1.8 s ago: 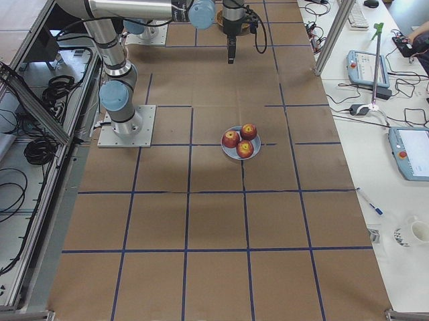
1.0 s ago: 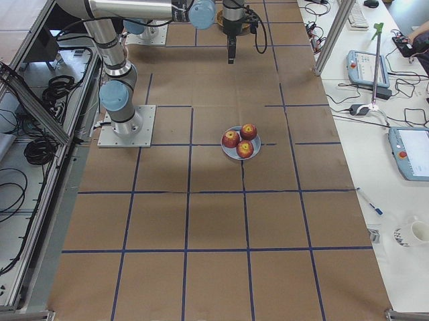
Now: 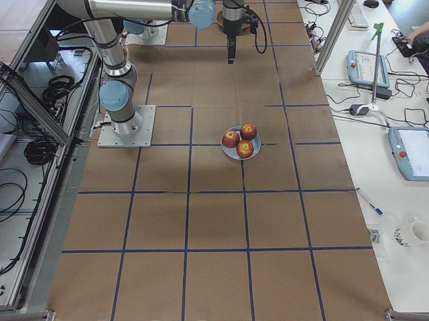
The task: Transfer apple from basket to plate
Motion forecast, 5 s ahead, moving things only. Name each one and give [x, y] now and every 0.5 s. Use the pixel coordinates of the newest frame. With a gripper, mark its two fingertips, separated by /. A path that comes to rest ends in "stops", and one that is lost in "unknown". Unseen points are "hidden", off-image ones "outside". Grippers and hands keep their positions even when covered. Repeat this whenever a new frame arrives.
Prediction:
red-yellow apple: hidden hidden hidden hidden hidden hidden hidden hidden [240, 47] [239, 55] [238, 62]
robot's left gripper: outside outside outside/[234, 5] [239, 6]/[234, 14] [239, 12]/[235, 20] [238, 17]/[234, 24] [237, 21]/[234, 26] [242, 21]/[239, 26] [241, 46]/[240, 52] [238, 63]/[236, 69] [238, 67]/[236, 73]

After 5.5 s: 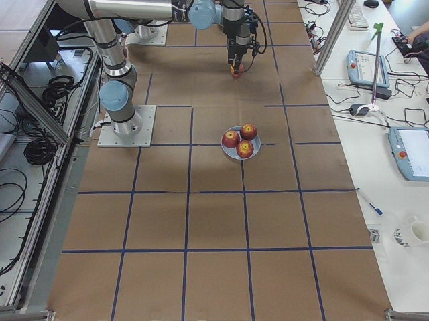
red-yellow apple: [237, 70] [237, 70] [237, 70] [237, 70] [237, 70] [237, 70] [237, 70] [237, 70] [237, 70] [239, 63] [241, 58]
robot's left gripper: [239, 63]/[237, 73] [239, 36]/[237, 46] outside outside outside stops
robot's right gripper: [230, 50]/[230, 63] [230, 50]/[230, 63] [231, 50]/[231, 63] [232, 46]/[232, 59] [236, 38]/[235, 50] [238, 45]/[237, 56] [238, 58]/[237, 69] [238, 64]/[237, 74] [238, 66]/[237, 76] [240, 67]/[239, 73] [243, 56]/[243, 62]

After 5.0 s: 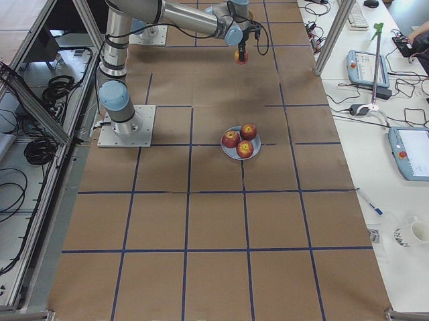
red-yellow apple: [241, 57] [244, 78] [246, 100] [249, 122] [245, 128] [244, 130] stops
robot's right gripper: [243, 56]/[242, 63] [250, 61]/[250, 68] [257, 94]/[259, 103] [249, 119]/[252, 129] [244, 126]/[247, 136] [244, 129]/[247, 139] [244, 124]/[249, 140] [250, 109]/[255, 125] [241, 76]/[244, 91] [228, 54]/[228, 68] [224, 50]/[224, 64]

